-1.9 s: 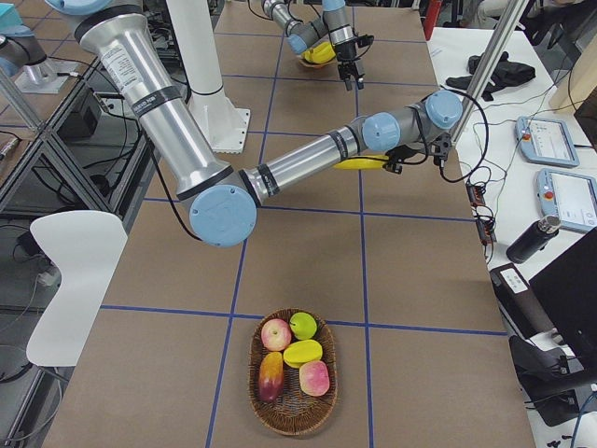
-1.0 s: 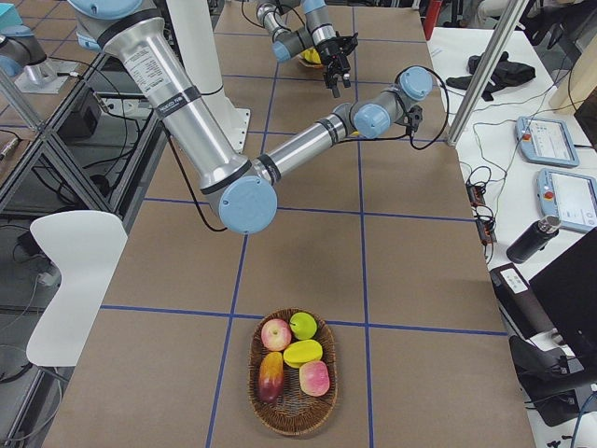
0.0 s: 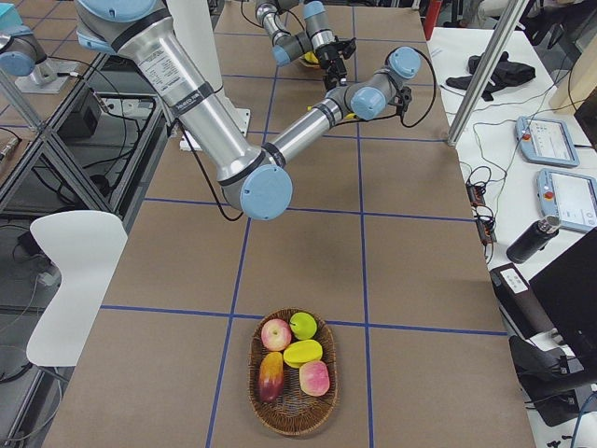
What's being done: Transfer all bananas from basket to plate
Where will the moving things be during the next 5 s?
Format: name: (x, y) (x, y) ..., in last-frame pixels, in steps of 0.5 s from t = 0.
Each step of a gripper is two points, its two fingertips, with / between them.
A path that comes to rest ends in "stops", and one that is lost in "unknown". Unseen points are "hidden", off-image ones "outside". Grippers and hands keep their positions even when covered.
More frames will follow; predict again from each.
yellow banana: (337, 113) (335, 109) (334, 105) (334, 105) (334, 105) (334, 105) (334, 105) (334, 105) (336, 105) (337, 105) (346, 90)
robot's left gripper: (337, 98)/(344, 90) (336, 95)/(343, 85) (334, 97)/(341, 88) (328, 101)/(336, 93) (328, 105)/(336, 97) (329, 107)/(336, 99) (329, 108)/(336, 102) (331, 109)/(335, 105) (331, 109)/(334, 105) (332, 108)/(335, 105) (344, 98)/(347, 95)
robot's right gripper: (358, 108)/(356, 117) (356, 103)/(354, 112) (356, 100)/(354, 108) (356, 99)/(354, 108) (356, 99)/(354, 108) (356, 99)/(354, 108) (356, 99)/(354, 108) (356, 99)/(354, 107) (358, 92)/(354, 111) (359, 90)/(354, 112) (366, 92)/(360, 114)

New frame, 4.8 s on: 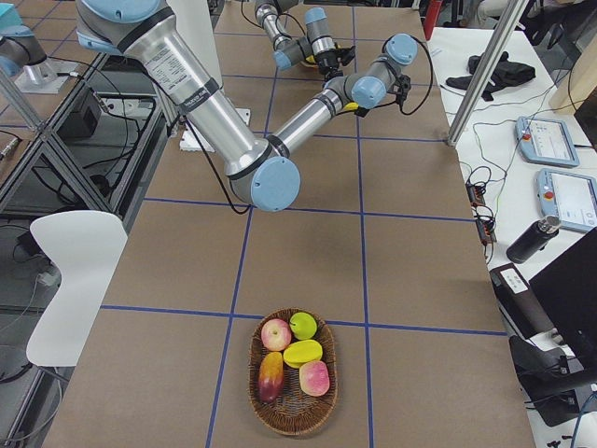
yellow banana: (338, 105) (356, 71) (363, 42) (350, 20) (340, 24) (331, 29) (321, 34) (320, 35) (319, 36) (318, 38) (318, 41)
robot's left gripper: (337, 105)/(340, 102) (353, 79)/(357, 77) (357, 38)/(362, 37) (342, 21)/(348, 20) (329, 24)/(334, 23) (318, 30)/(323, 30) (314, 33)/(319, 33) stops
robot's right gripper: (362, 90)/(356, 113) (372, 95)/(365, 118) (378, 100)/(371, 122) (380, 102)/(373, 125) stops

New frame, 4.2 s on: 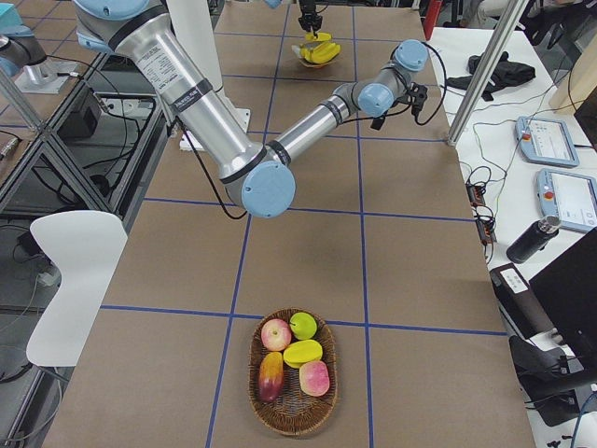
robot's left gripper: (311, 36)/(316, 36) (310, 36)/(316, 36) (310, 36)/(317, 36) (311, 36)/(318, 36) (315, 34)/(329, 34) (340, 26)/(354, 28) (365, 11)/(373, 18) outside/(376, 7) outside outside outside
robot's right gripper: (380, 104)/(373, 127) (380, 104)/(373, 127) (380, 104)/(373, 127) (380, 105)/(373, 127) (381, 107)/(374, 130) (389, 130)/(385, 153) (405, 184)/(406, 210) (407, 242)/(414, 269) (388, 277)/(390, 309) (360, 288)/(361, 322) (355, 293)/(354, 328)

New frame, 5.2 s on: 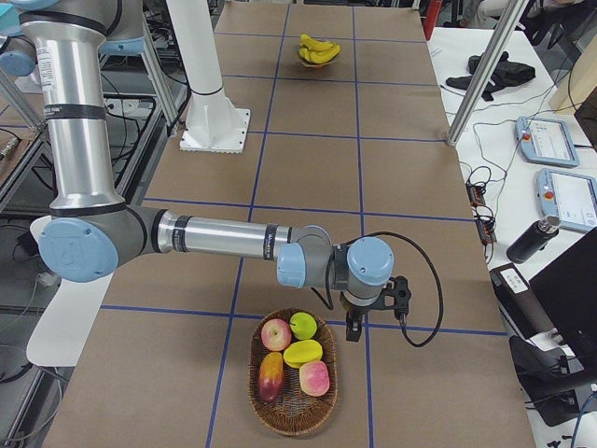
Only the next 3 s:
robot's right gripper: (353, 296)/(351, 331) (348, 283)/(342, 317) (344, 277)/(338, 310) (343, 278)/(337, 311) (343, 279)/(337, 312) (337, 283)/(331, 316) (334, 285)/(327, 318)

